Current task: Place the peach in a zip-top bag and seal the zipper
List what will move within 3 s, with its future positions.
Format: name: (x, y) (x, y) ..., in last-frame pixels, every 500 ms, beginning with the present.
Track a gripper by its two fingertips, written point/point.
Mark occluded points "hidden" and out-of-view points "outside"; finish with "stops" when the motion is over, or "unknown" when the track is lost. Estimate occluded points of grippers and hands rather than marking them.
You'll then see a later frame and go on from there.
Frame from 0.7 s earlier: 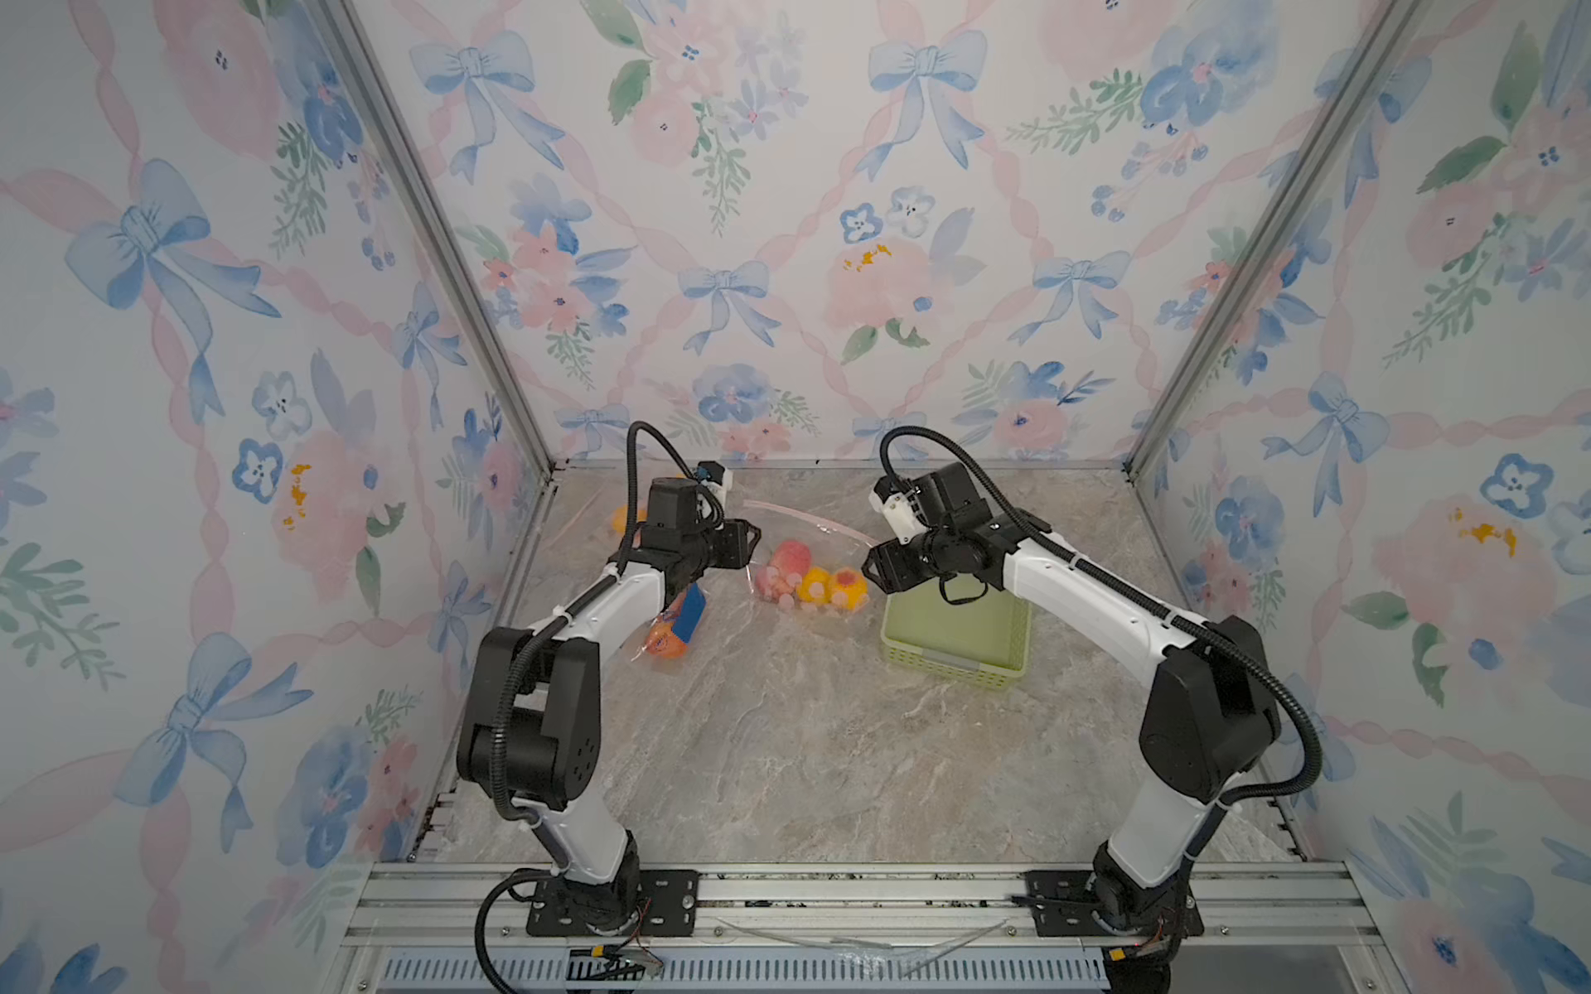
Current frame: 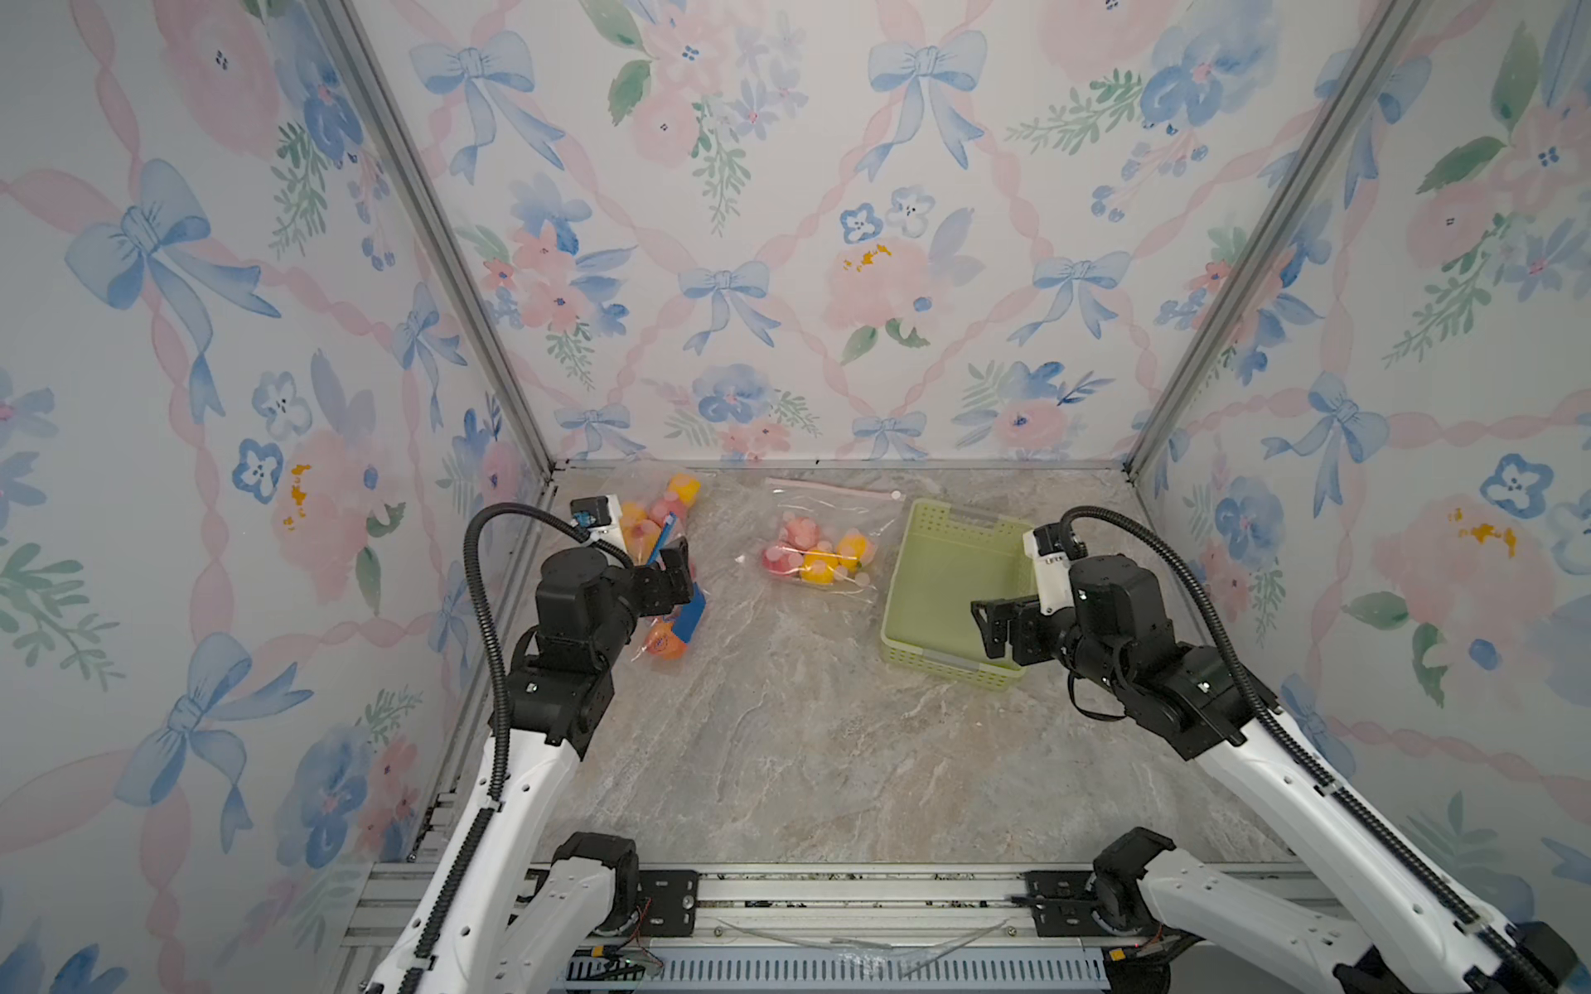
blue-zipper bag of fruit: (664, 599) (664, 599) (664, 599) (674, 597) (684, 591) (690, 585) (694, 581)
robot's left gripper: (617, 551)/(682, 542) (509, 668)/(568, 622) (541, 681)/(598, 645) (591, 647)/(652, 634) (610, 629)/(669, 626) (629, 601)/(688, 605) (630, 603)/(689, 608)
robot's right gripper: (975, 606)/(1039, 594) (1062, 654)/(1133, 671) (1101, 649)/(1166, 682) (1073, 629)/(1137, 650) (1049, 601)/(1111, 614) (1036, 599)/(1096, 607) (1031, 600)/(1091, 605)

